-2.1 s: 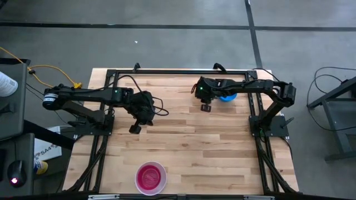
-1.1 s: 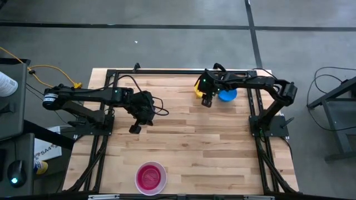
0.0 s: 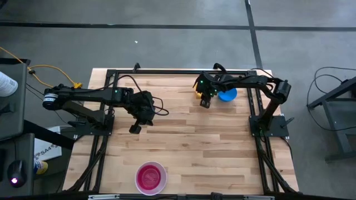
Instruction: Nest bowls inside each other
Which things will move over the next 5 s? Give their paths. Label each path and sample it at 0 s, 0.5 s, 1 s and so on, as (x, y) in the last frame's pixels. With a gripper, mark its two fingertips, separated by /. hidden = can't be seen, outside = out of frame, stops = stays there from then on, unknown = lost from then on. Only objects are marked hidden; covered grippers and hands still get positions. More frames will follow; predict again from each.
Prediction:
yellow bowl: (206, 89) (206, 89) (206, 89) (201, 105) (196, 120) (191, 135) (181, 142) (170, 147) (167, 150) stops
robot's left gripper: (152, 125)/(152, 125) (152, 125)/(152, 125) (152, 125)/(152, 125) (151, 124)/(151, 125) (151, 124)/(151, 125) (152, 126)/(152, 126) (151, 140)/(151, 140) (151, 141)/(151, 142) (151, 147)/(151, 147) (155, 143)/(155, 144) (155, 147)/(152, 150)
robot's right gripper: (201, 98)/(202, 95) (201, 98)/(201, 96) (201, 97)/(201, 97) (199, 106)/(199, 106) (197, 121)/(197, 121) (195, 147)/(195, 147) (187, 153)/(187, 153) (179, 157)/(179, 157) (177, 159)/(177, 159) stops

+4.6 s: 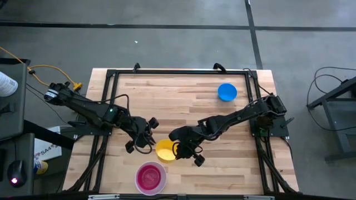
robot's left gripper: (156, 143)/(154, 144) (155, 148)/(152, 150) (156, 148)/(153, 150) (155, 153)/(152, 154) (152, 156)/(150, 156) stops
robot's right gripper: (176, 159)/(176, 159) (177, 160)/(177, 160) (175, 160)/(175, 160) (174, 161)/(174, 161) (171, 162)/(171, 162) (171, 162)/(171, 162) (171, 163)/(171, 163) (170, 163)/(169, 162) (169, 162)/(166, 160) (171, 163)/(166, 158) (173, 164)/(168, 158)

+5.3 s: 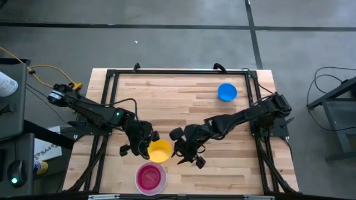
yellow bowl: (159, 151) (155, 158) (150, 165) (146, 172) (148, 173) (150, 174) stops
robot's left gripper: (148, 156)/(148, 156) (149, 156)/(149, 156) (141, 174)/(141, 174) (135, 177)/(135, 177) (137, 181)/(137, 181) (139, 182)/(138, 182) (142, 182)/(141, 182) (143, 180)/(142, 181) (154, 158)/(153, 158) (159, 137)/(159, 138) (159, 127)/(158, 128)
robot's right gripper: (177, 164)/(172, 158) (184, 153)/(182, 146) (186, 150)/(183, 143) (180, 151)/(178, 144) (178, 151)/(177, 144) (178, 151)/(177, 144) (179, 153)/(177, 145) (179, 153)/(177, 145) (190, 143)/(190, 136) (204, 127)/(206, 121) (220, 110)/(223, 105)

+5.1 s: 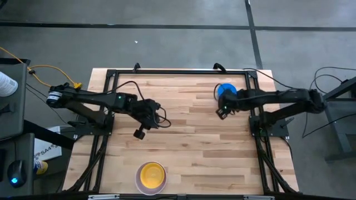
blue bowl: (227, 92) (227, 92) (227, 92) (227, 92) (227, 92) (227, 92) (227, 92) (227, 92) (227, 92) (222, 97) (203, 117)
robot's right gripper: (223, 106)/(227, 102) (223, 101)/(227, 97) (221, 102)/(224, 98) (222, 102)/(225, 98) (223, 101)/(226, 96) (222, 103)/(224, 98) (222, 102)/(223, 98) (222, 100)/(223, 99) (222, 100)/(222, 100) (219, 106)/(219, 106) (205, 125)/(205, 125)

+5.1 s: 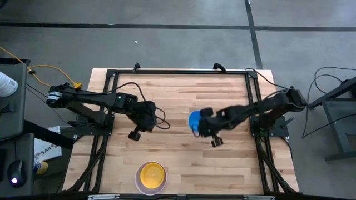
blue bowl: (199, 121) (189, 141) (180, 148) (175, 152) (173, 154) (172, 154) (172, 154) (174, 153) (174, 150) stops
robot's left gripper: (152, 130)/(151, 131) (149, 140)/(148, 140) (143, 157)/(142, 157) (152, 153)/(151, 153) (158, 152)/(157, 152) (157, 154)/(156, 154) (156, 150)/(155, 151) (156, 152)/(155, 152) (161, 151)/(160, 151) (164, 149)/(163, 149) (165, 148)/(163, 149)
robot's right gripper: (203, 130)/(203, 130) (197, 149)/(197, 149) (189, 155)/(189, 155) (186, 159)/(186, 159) (185, 161)/(185, 161) (182, 161)/(182, 161) (183, 161)/(183, 161) (185, 159)/(185, 159) (185, 155)/(185, 155) stops

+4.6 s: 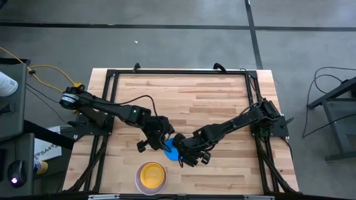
robot's right gripper: (185, 155)/(185, 155) (186, 155)/(186, 155) (184, 155)/(184, 155) (182, 155)/(182, 155) (181, 155)/(181, 155) (181, 155)/(181, 155) (181, 157)/(180, 156) (182, 160)/(180, 159) (180, 159)/(179, 158) (180, 157)/(178, 156) (180, 156)/(177, 154)

